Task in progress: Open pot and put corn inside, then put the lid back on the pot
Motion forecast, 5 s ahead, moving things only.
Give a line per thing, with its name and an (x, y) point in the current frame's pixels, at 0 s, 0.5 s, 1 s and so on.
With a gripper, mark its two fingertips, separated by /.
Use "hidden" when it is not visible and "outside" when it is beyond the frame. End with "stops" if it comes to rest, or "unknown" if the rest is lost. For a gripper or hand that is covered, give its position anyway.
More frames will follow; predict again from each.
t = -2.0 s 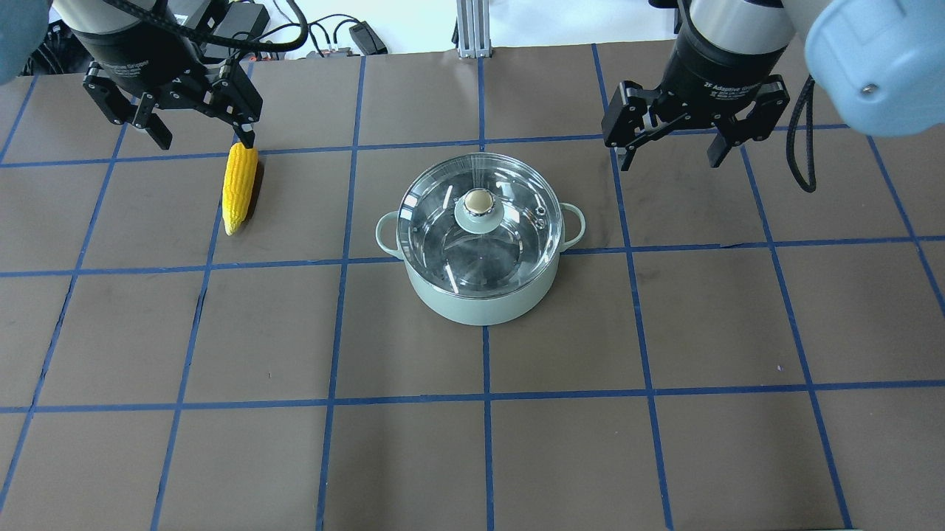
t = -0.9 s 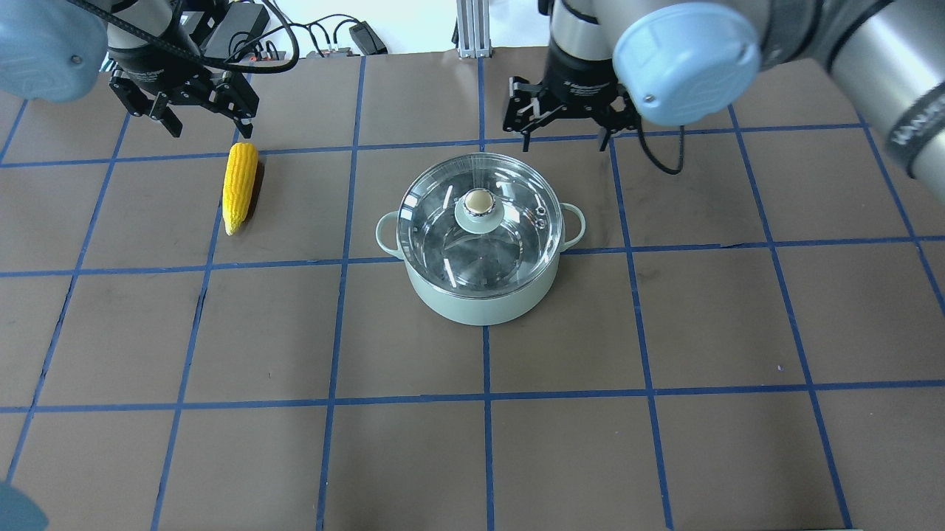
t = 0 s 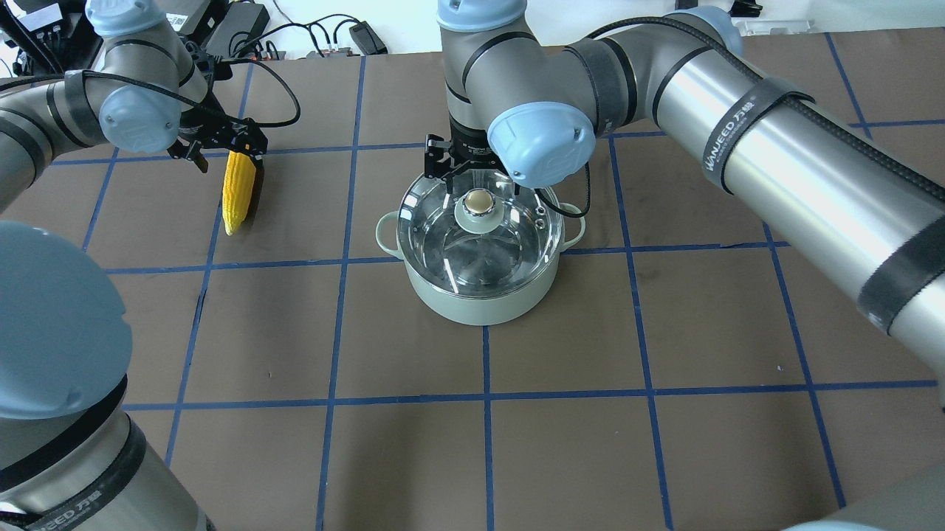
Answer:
yellow corn cob: (239, 187) (239, 187) (227, 182) (215, 176) (247, 157) (346, 155) (426, 210) (459, 240) (475, 245) (485, 240) (486, 239)
glass pot lid: (480, 224) (480, 224) (491, 212) (502, 200) (607, 173) (695, 179) (702, 208) (704, 218) (704, 218) (690, 208) (627, 173)
robot's left gripper: (209, 168)/(259, 165) (223, 182)/(269, 179) (225, 186)/(264, 184) (212, 173)/(235, 172) (236, 144)/(258, 143) (344, 135)/(365, 134) (440, 190)/(461, 189) (457, 228)/(476, 227) (457, 223)/(492, 221) (424, 203)/(484, 200) (331, 135)/(397, 134)
robot's right gripper: (455, 190)/(516, 191) (456, 198)/(509, 199) (466, 204)/(498, 206) (478, 182)/(512, 183) (585, 137)/(624, 139) (681, 145)/(723, 146) (690, 184)/(732, 183) (690, 187)/(732, 186) (689, 184)/(732, 184) (687, 183)/(730, 183) (625, 148)/(665, 147)

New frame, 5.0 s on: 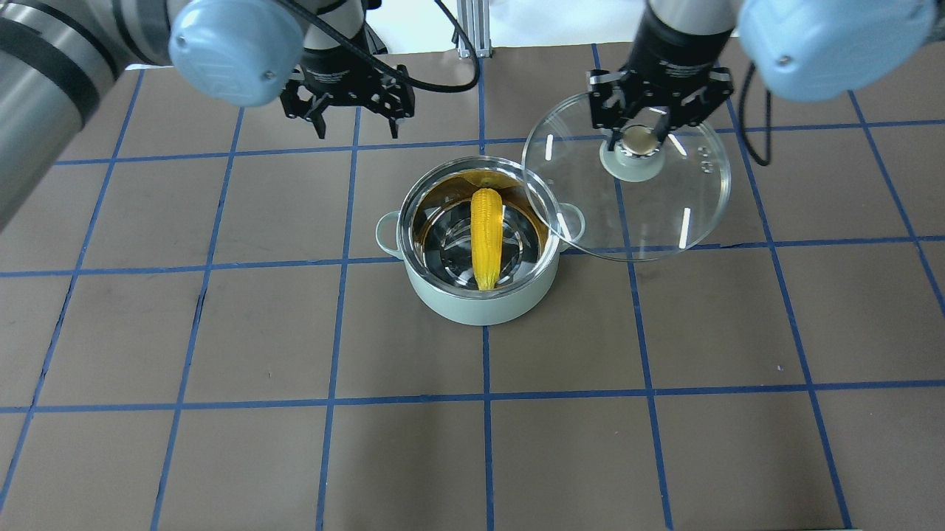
glass pot lid: (626, 173) (515, 183) (481, 207) (483, 213) (483, 215) stops
robot's left gripper: (329, 134)/(395, 133) (254, 110)/(327, 106) (240, 114)/(316, 111) (246, 137)/(320, 136) (236, 137)/(309, 134) (234, 141)/(307, 138) (241, 145)/(314, 141) (247, 146)/(319, 144) stops
robot's right gripper: (622, 147)/(663, 147) (479, 158)/(515, 160) (466, 180)/(500, 179) (468, 193)/(500, 192) (467, 195)/(499, 193) (467, 195)/(498, 194) stops

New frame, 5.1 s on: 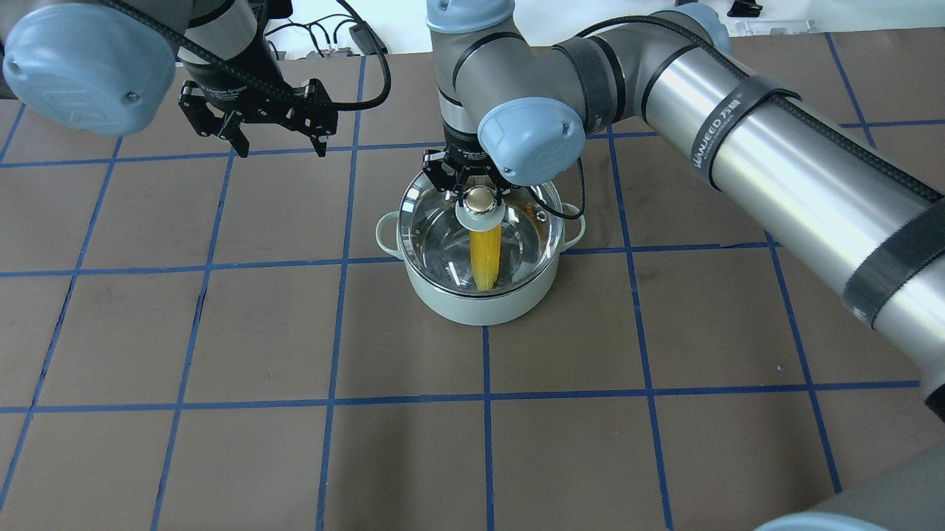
robot's right gripper: (466, 203)/(498, 202) (457, 203)/(508, 201) (460, 203)/(505, 202) (468, 206)/(499, 206) (464, 209)/(495, 209) (470, 195)/(511, 192) (499, 150)/(569, 147) (601, 110)/(681, 110) (616, 118)/(696, 117) (616, 128)/(696, 125) (615, 128)/(696, 125)

